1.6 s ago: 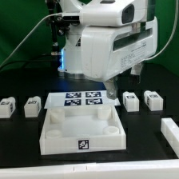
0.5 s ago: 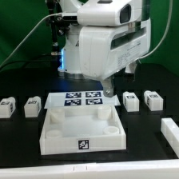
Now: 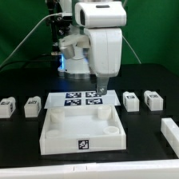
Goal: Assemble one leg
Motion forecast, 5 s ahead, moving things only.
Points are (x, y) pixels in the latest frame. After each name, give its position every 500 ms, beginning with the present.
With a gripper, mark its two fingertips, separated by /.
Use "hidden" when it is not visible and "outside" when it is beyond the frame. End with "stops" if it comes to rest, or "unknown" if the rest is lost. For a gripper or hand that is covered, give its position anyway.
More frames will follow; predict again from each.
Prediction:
white square tabletop: (83, 129) (83, 129) (83, 129) (83, 129) (84, 130) (86, 132) (87, 133) (100, 140) (125, 145) (133, 145) (136, 145)
gripper: (103, 93)/(98, 83) (99, 94)/(90, 85) (87, 106)/(82, 95) (84, 117)/(81, 104) (84, 115)/(82, 108) (83, 112)/(82, 111) (83, 112)/(82, 111) (92, 118)/(91, 117) (121, 123)/(120, 121) (126, 123)/(125, 121) (127, 129)/(123, 116)

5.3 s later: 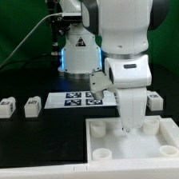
white table leg with markers: (154, 101) (154, 101) (154, 101) (154, 101) (154, 101) (154, 101) (154, 101) (154, 101) (154, 101) (156, 100) (158, 100)
gripper: (127, 131)/(122, 114) (127, 131)/(122, 114) (126, 116)/(124, 101) (143, 106)/(158, 94) (143, 104)/(167, 97) (153, 99)/(177, 95) (151, 96)/(177, 93) (152, 98)/(177, 95) (146, 98)/(170, 96) (147, 99)/(168, 98) (152, 99)/(163, 98)

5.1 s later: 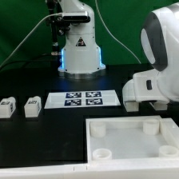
white table leg with markers: (158, 100) (159, 99) (160, 86) (158, 64) (158, 64) (152, 60) (157, 64) (168, 87) (175, 105) (175, 115) (173, 117)
gripper: (152, 99)/(163, 98) (152, 99)/(163, 98) (154, 86)/(165, 85) (150, 63)/(162, 62) (153, 66)/(165, 64) (145, 62)/(160, 60) (147, 64)/(162, 62) (155, 87)/(172, 84) (163, 106)/outside (167, 114)/outside (164, 116)/outside

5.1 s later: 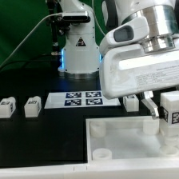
white table leg with markers: (173, 117) (171, 125) (170, 128) (169, 131) stops
gripper: (163, 117)/outside (161, 124)/(177, 121) (161, 129)/(177, 126) (160, 131)/(176, 129) (153, 133)/outside (149, 133)/outside (149, 133)/outside (151, 109)/outside (152, 114)/outside (155, 124)/outside (160, 126)/outside

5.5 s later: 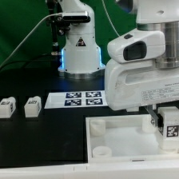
white table leg with markers: (169, 131) (170, 132) (169, 133) (171, 134) (171, 134) (171, 134) (171, 134) (170, 134) stops
gripper: (163, 125)/outside (161, 127)/outside (161, 125)/(176, 129) (170, 125)/(175, 130) (163, 122)/outside (158, 123)/outside (154, 128)/outside (161, 127)/outside (160, 125)/(171, 131) (159, 122)/(171, 133) (153, 123)/outside

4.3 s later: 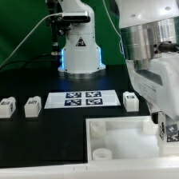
gripper: (161, 124)/(168, 130) (154, 122)/outside (151, 124)/outside (161, 124)/outside (168, 123)/outside (173, 123)/outside (161, 123)/outside (154, 127)/outside (153, 130)/outside (159, 128)/(177, 129) (161, 125)/(171, 131)

